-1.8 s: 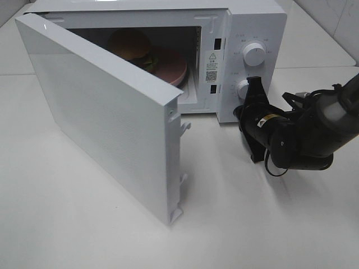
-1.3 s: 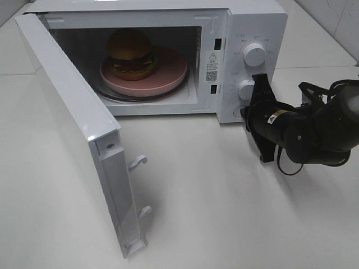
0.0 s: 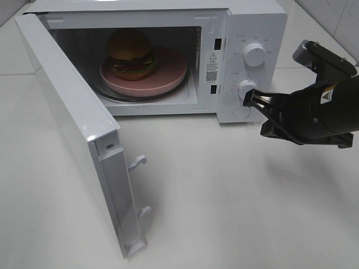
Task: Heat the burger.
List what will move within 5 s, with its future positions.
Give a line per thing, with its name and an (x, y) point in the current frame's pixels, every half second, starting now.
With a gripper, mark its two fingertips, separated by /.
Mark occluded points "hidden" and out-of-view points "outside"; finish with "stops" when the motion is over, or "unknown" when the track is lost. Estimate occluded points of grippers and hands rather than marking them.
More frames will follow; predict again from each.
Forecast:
right gripper: (261, 133)/(264, 131) (279, 147)/(282, 144) (291, 138)/(293, 135) (318, 140)/(342, 131) (324, 146)/(353, 129) (293, 141)/(329, 118) (255, 125)/(289, 101) (217, 112)/(247, 89) (191, 109)/(216, 84) (175, 111)/(194, 84) (166, 109)/(184, 81)

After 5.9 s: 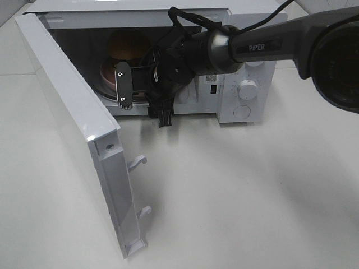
pink plate: (144, 71) (147, 72) (151, 73) (151, 76) (152, 80) (151, 83) (152, 87) (161, 92) (179, 99) (202, 107) (233, 114)
burger: (131, 55) (134, 55) (137, 56) (135, 60) (134, 65) (131, 71) (129, 76) (135, 80) (154, 84) (179, 87) (211, 89)
right gripper: (149, 106)/(165, 76) (152, 100)/(164, 78) (155, 94)/(163, 81) (159, 96)/(164, 86) (163, 100)/(167, 90) (171, 102)/(175, 94) (180, 104)/(183, 96) (194, 108)/(197, 101) (217, 116)/(219, 108) (243, 124)/(246, 116) (278, 132)/(280, 124)

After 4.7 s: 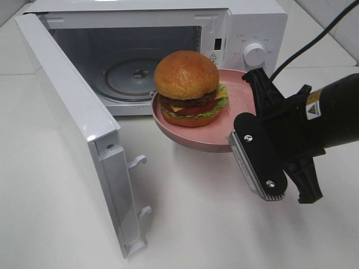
pink plate: (211, 110) (251, 114) (301, 114) (347, 126) (358, 149) (358, 160) (358, 175) (358, 184) stops
burger: (190, 89) (229, 87) (282, 81) (337, 99) (358, 124) hidden hidden hidden hidden hidden hidden
right gripper: (254, 128)/(256, 119) (297, 134)/(299, 125) (342, 135)/(344, 127) (358, 147)/(358, 139) (358, 169)/(358, 161) (358, 181)/(358, 173) (358, 201)/(358, 191) (358, 217)/(358, 201) (354, 219)/(358, 195) (341, 218)/(358, 191) (332, 213)/(358, 184)

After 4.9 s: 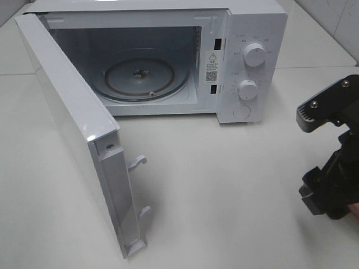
right gripper: (331, 216)/(358, 188) (335, 198)/(358, 171) outside outside outside outside outside outside outside outside outside

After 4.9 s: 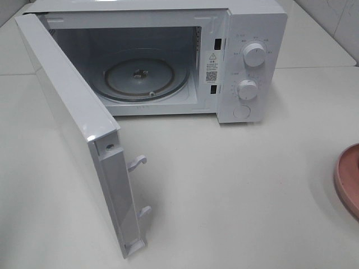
white microwave door: (83, 127) (83, 127) (83, 127) (83, 127) (83, 127) (83, 127) (87, 125) (120, 97) (131, 77) (132, 73) (131, 72)
left gripper: outside outside outside outside outside (5, 80)/(7, 86) (33, 76)/(36, 82) (57, 75)/(60, 82) (80, 64)/(82, 71) (107, 60)/(109, 67) (128, 63)/(130, 69)

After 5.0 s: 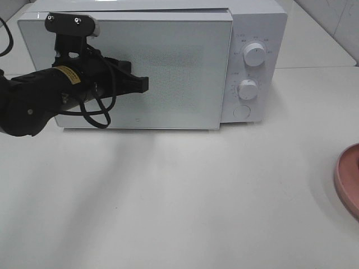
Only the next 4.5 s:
left gripper: (128, 63)/(130, 69) (155, 66)/(158, 71) (176, 60)/(178, 65) (172, 90)/(176, 92) (162, 130)/(168, 128) (121, 157)/(129, 152) (17, 150)/(26, 142) outside outside outside

